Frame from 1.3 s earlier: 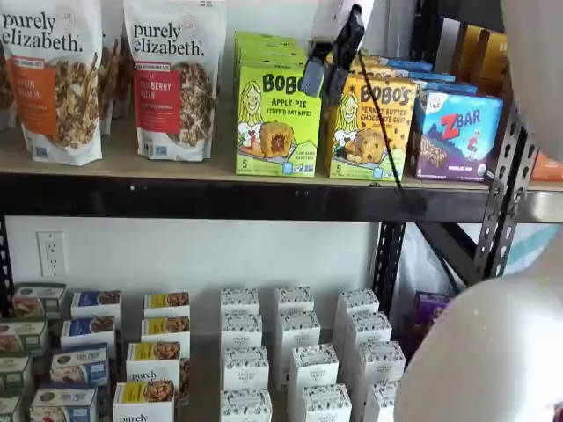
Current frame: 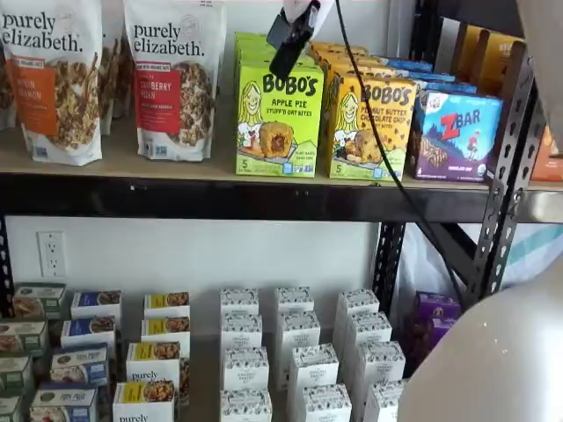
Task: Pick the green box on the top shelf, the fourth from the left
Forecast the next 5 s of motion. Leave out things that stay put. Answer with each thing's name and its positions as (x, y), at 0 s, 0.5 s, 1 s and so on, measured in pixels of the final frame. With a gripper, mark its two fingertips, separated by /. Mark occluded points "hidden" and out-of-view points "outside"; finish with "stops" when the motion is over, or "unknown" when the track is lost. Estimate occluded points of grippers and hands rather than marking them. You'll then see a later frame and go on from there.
robot gripper: (279, 76)/(274, 45) (288, 76)/(281, 49) (296, 79)/(289, 55) (301, 95)/(293, 66) (301, 106)/(294, 75) (299, 111)/(295, 78) (296, 111)/(294, 79) (295, 111)/(294, 81) (296, 111)/(295, 82) (295, 110)/(295, 86) (295, 108)/(294, 92)

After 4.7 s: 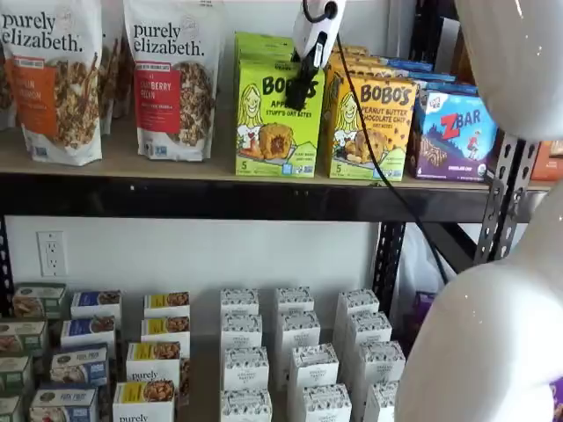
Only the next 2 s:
green Bobo's apple pie box: (279, 119) (279, 118) (281, 115) (284, 113) (291, 111)
robot gripper: (295, 109)/(295, 89) (296, 107)/(294, 95) (297, 104)/(295, 92) (300, 100)/(298, 88) (309, 97)/(306, 84)

